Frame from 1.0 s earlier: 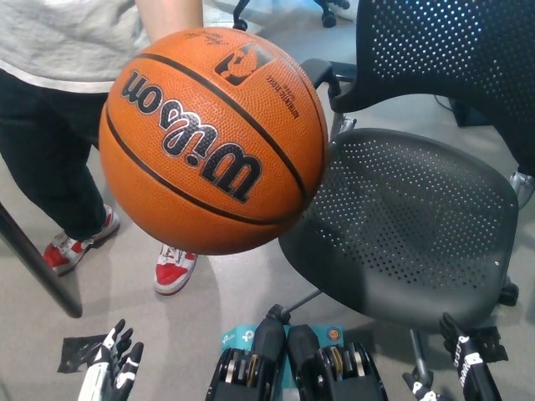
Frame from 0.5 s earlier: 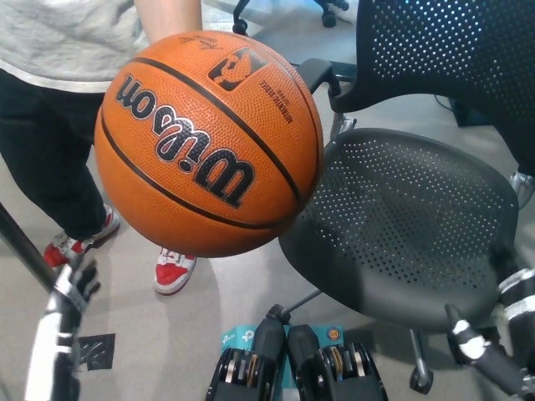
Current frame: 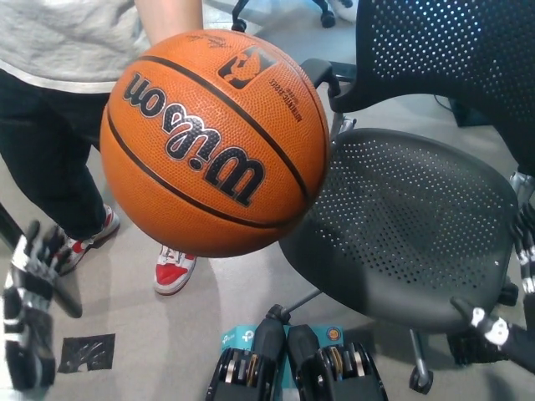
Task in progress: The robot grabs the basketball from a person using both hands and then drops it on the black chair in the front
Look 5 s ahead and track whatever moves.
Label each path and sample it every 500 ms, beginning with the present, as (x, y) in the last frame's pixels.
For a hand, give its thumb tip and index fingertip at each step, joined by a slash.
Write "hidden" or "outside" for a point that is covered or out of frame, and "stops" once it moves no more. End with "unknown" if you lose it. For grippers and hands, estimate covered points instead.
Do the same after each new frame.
orange basketball: (215, 143) (216, 147) (216, 150) (217, 156) (211, 160) (195, 165) (196, 155) (223, 128) (312, 31) (397, 58) (425, 104)
left robot hand: (12, 289)/(35, 222) (7, 198)/(21, 123) (28, 132)/(61, 78) (68, 146)/(99, 98) (76, 148)/(99, 104) (83, 154)/(93, 114) (90, 155)/(101, 119) (115, 128)/(126, 94) (186, 13)/(194, 0) (301, 21)/(301, 13) (353, 60)/(358, 49)
right robot hand: (455, 301)/(526, 206) (406, 207)/(480, 99) (342, 169)/(400, 66) (322, 193)/(361, 80) (304, 200)/(344, 89) (275, 197)/(298, 109) (259, 166)/(305, 90) (287, 137)/(337, 64) (390, 35)/(456, 0) (468, 35)/(512, 27) (488, 69)/(522, 76)
human hand: (160, 174)/(187, 199) (162, 176)/(189, 202) (163, 179)/(189, 204) (164, 184)/(190, 209) (160, 188)/(186, 213) (152, 191)/(176, 216) (166, 186)/(189, 210) (182, 179)/(205, 200) (195, 188)/(217, 205) (155, 153)/(159, 171) (144, 136)/(146, 145)

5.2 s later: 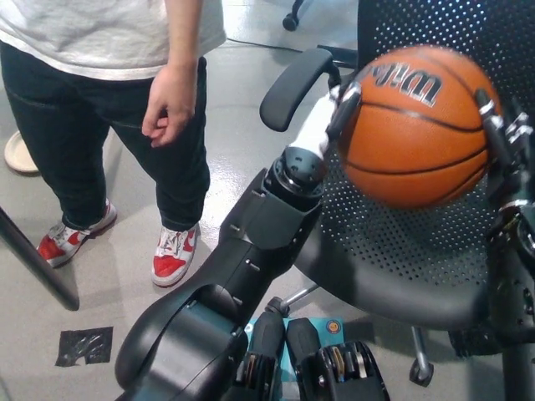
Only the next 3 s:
orange basketball: (420, 127) (400, 161) (412, 174) (429, 172) (430, 157) (430, 155) (435, 153)
left robot hand: (358, 84)/(368, 70) (343, 122)/(351, 109) (369, 91)/(362, 91) (386, 36)/(367, 45) (364, 2)/(354, 0) (317, 87)/(311, 80) (186, 251)/(181, 238)
right robot hand: (480, 91)/(514, 101) (458, 122)/(486, 134) (488, 81)/(508, 93) (521, 33)/(533, 46) outside (493, 165)/(533, 129) (450, 271)/(500, 213)
human hand: (146, 134)/(153, 136) (137, 117)/(152, 134) (136, 115)/(151, 132) (137, 112)/(152, 130) (142, 106)/(157, 124) (119, 93)/(137, 112) (92, 94)/(109, 115)

